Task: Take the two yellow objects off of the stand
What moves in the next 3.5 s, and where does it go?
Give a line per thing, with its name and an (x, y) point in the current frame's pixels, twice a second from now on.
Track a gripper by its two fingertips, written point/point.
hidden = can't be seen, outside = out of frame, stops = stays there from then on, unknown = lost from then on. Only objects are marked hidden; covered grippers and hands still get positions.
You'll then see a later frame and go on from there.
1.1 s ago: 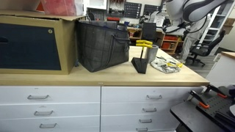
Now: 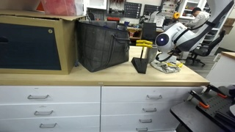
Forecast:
gripper: (169, 52)/(167, 52) (168, 54)/(165, 54) (168, 53)/(158, 53) (168, 46)/(156, 46) (171, 39)/(157, 38) (181, 26)/(168, 27) (183, 18)/(173, 21) (180, 13)/(170, 15)

